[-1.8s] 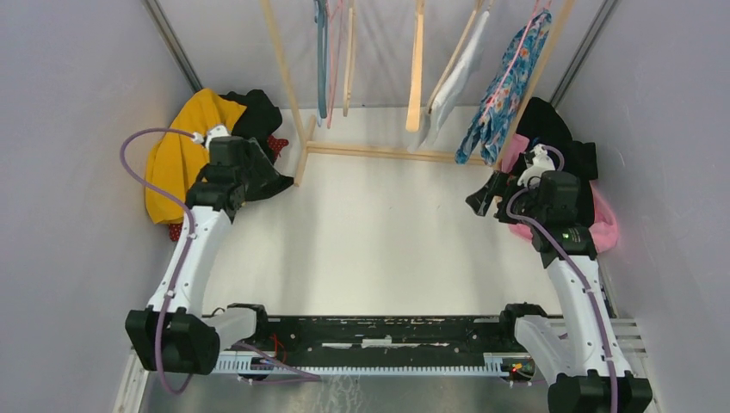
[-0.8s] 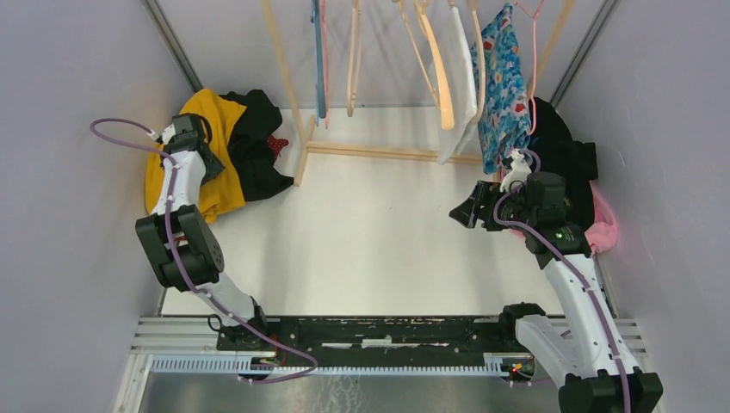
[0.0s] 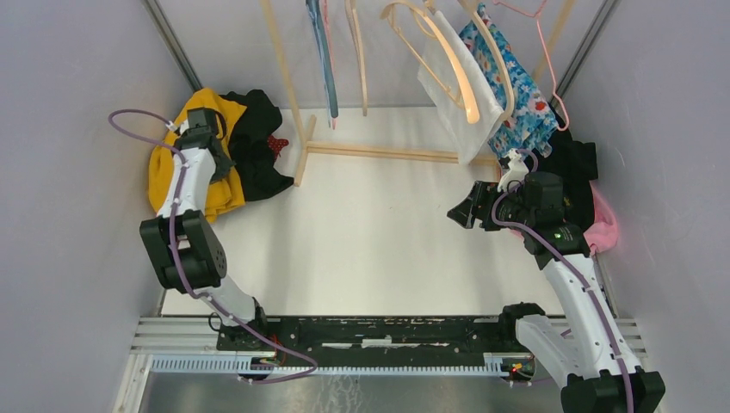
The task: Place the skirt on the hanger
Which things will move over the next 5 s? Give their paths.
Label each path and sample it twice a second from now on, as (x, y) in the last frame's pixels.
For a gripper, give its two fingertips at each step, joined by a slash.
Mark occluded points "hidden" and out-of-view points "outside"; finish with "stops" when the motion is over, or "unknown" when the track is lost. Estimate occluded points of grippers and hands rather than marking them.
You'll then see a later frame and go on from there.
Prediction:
yellow pleated skirt: (197, 156) (234, 168) (293, 222) (334, 259) stops
robot's left gripper: (221, 177)/(221, 177) (257, 160)/(257, 160) (354, 209)/(354, 209) (375, 255)/(382, 256) (322, 219)/(340, 215) (307, 210)/(323, 204) (303, 210)/(318, 206) (302, 206)/(318, 202) (305, 208)/(318, 205) (313, 211)/(313, 211) (317, 198)/(317, 198)
robot's right gripper: (449, 213)/(471, 212) (451, 210)/(473, 208) (451, 213)/(473, 211) (451, 218)/(473, 216) (423, 230)/(442, 226) (419, 223)/(439, 220) (418, 230)/(437, 226) (416, 230)/(435, 226) (416, 232)/(435, 228) (416, 233)/(435, 229) (413, 221)/(431, 219)

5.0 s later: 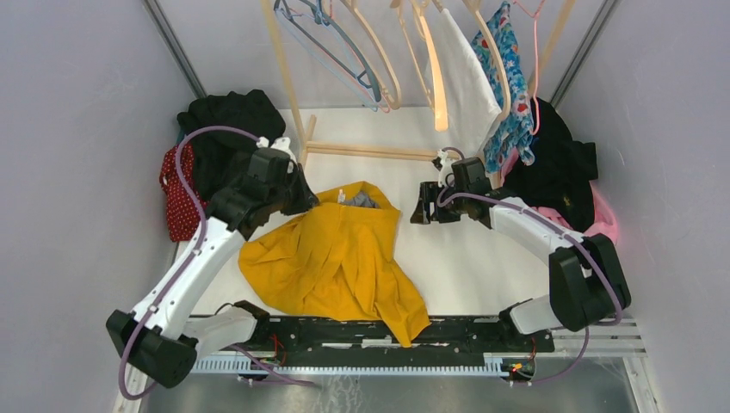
yellow pleated skirt: (338, 261) (338, 268) (339, 271) (353, 261) (374, 249) (374, 190) (377, 208) (376, 221) (374, 229) stops
robot's left gripper: (317, 201)/(317, 201) (323, 242)/(323, 242) (318, 257)/(318, 257) (318, 250)/(318, 250) (336, 205)/(336, 205) (325, 109)/(325, 109) (327, 238)/(327, 238) (335, 262)/(337, 262) (340, 278)/(344, 278) stops
robot's right gripper: (412, 220)/(431, 218) (392, 213)/(414, 212) (383, 209)/(405, 207) (402, 223)/(402, 223) (439, 186)/(439, 186) (444, 120)/(444, 120) (443, 232)/(446, 231) (432, 239)/(456, 235) (416, 255)/(435, 244) (410, 273)/(425, 256) (415, 264)/(424, 254)

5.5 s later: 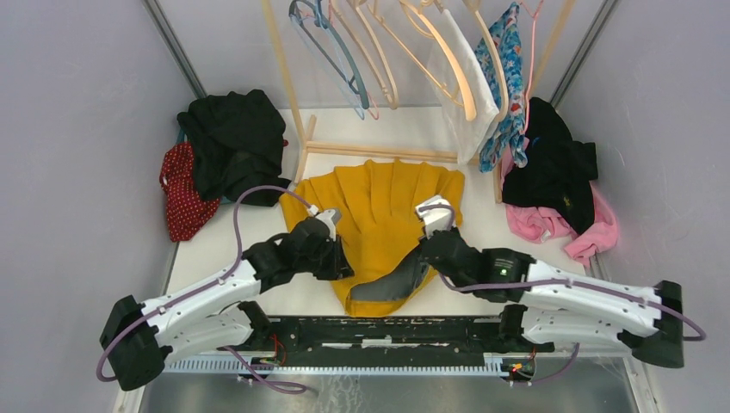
yellow pleated skirt: (375, 230) (381, 234) (382, 234) (387, 232) (403, 211) (401, 170) (396, 195) (389, 230) (388, 237) stops
peach clothes hanger: (429, 49) (434, 51) (432, 50) (433, 51) (434, 51) (432, 49) (416, 40) (416, 50) (407, 54) stops
robot's left gripper: (351, 273)/(353, 273) (357, 285)/(369, 287) (338, 303)/(368, 313) (354, 304)/(357, 306) (351, 257)/(351, 257) (340, 126)/(340, 126) (334, 202)/(334, 202) (345, 280)/(352, 281) (344, 271)/(355, 272) (338, 269)/(350, 271) (338, 265)/(351, 266)
robot's right gripper: (432, 236)/(432, 236) (450, 233)/(450, 233) (455, 238)/(455, 238) (458, 238)/(458, 238) (463, 220)/(463, 220) (456, 119)/(456, 119) (467, 182)/(467, 182) (457, 237)/(479, 236) (446, 183)/(466, 179) (410, 77)/(434, 74) (406, 55)/(423, 54)

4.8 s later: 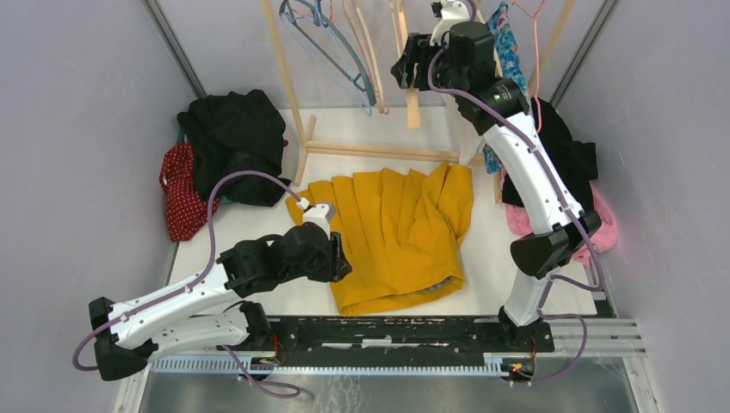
peach clothes hanger: (406, 55) (415, 52) (413, 55) (402, 58) (396, 62) (424, 66) (455, 120) (469, 208) (474, 263) (483, 296) (478, 313)
robot's left gripper: (338, 266)/(350, 268) (338, 265)/(351, 266) (337, 264)/(350, 266) (337, 264)/(350, 265) (338, 262)/(351, 264) (340, 262)/(353, 263) (346, 263)/(360, 265) (339, 295)/(359, 303) (338, 297)/(357, 306) (352, 291)/(352, 291) (369, 271)/(369, 271)
robot's right gripper: (396, 68)/(420, 65) (413, 45)/(418, 45) (407, 50)/(413, 49) (396, 56)/(402, 54) (393, 50)/(399, 48) (418, 56)/(424, 54) (459, 119)/(465, 118) (476, 213)/(481, 211) (486, 268)/(489, 265) (492, 298)/(496, 296) (487, 325)/(490, 323)

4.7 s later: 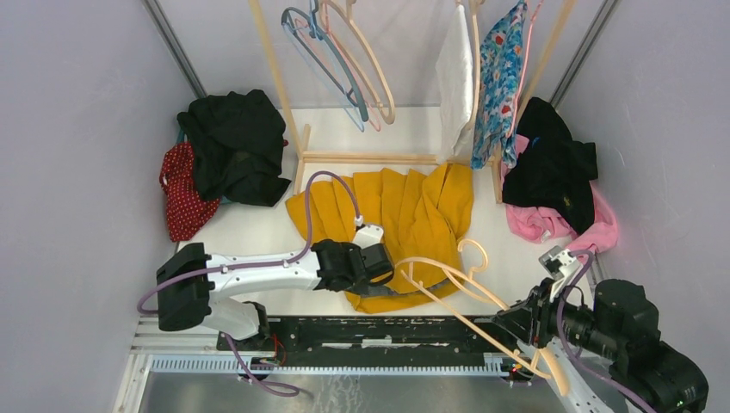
peach clothes hanger: (485, 310) (472, 316) (465, 309) (467, 293) (469, 276) (466, 266) (458, 256) (440, 264) (416, 271) (403, 274) (395, 278)
robot's left gripper: (359, 282)/(359, 282) (372, 268)/(372, 268) (374, 269)/(374, 269) (373, 268)/(373, 268) (374, 264)/(374, 264) (373, 257)/(373, 257) (370, 252)/(370, 252) (367, 247)/(367, 247) (368, 247)/(368, 247) (362, 253)/(362, 253) (358, 258)/(360, 259)
robot's right gripper: (493, 314)/(496, 312) (482, 325)/(484, 322) (472, 311)/(475, 310) (476, 294)/(480, 292) (476, 278)/(479, 276) (470, 265)/(473, 263) (461, 257)/(465, 254) (445, 265)/(449, 261) (417, 279)/(420, 275) (402, 284)/(405, 280) (391, 291)/(394, 288)

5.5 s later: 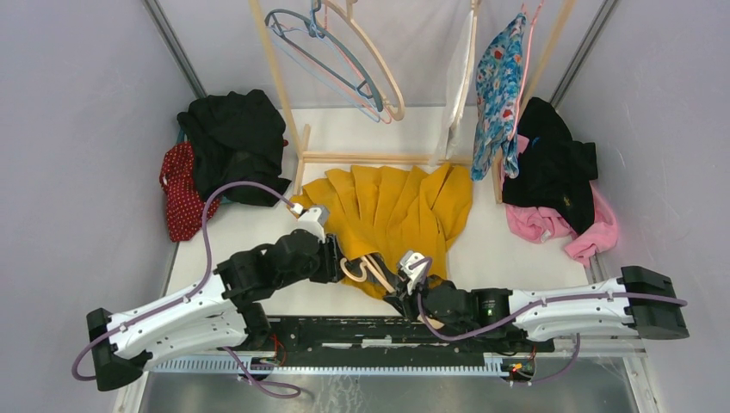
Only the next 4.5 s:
peach clothes hanger: (388, 282) (380, 279) (379, 275) (379, 270) (376, 270) (371, 271) (365, 275) (364, 280) (366, 286) (371, 289)
robot's left gripper: (342, 266)/(354, 267) (344, 269)/(344, 269) (333, 268)/(334, 268) (310, 277)/(336, 274) (314, 277)/(341, 273) (330, 274)/(330, 274) (312, 278)/(339, 275) (309, 279)/(335, 274) (318, 277)/(336, 271) (327, 274)/(327, 274)
robot's right gripper: (384, 293)/(386, 291) (375, 292)/(377, 289) (369, 292)/(371, 290) (375, 282)/(377, 280) (374, 282)/(376, 281) (370, 286)/(372, 284) (363, 290)/(365, 289) (364, 292)/(366, 291) stops

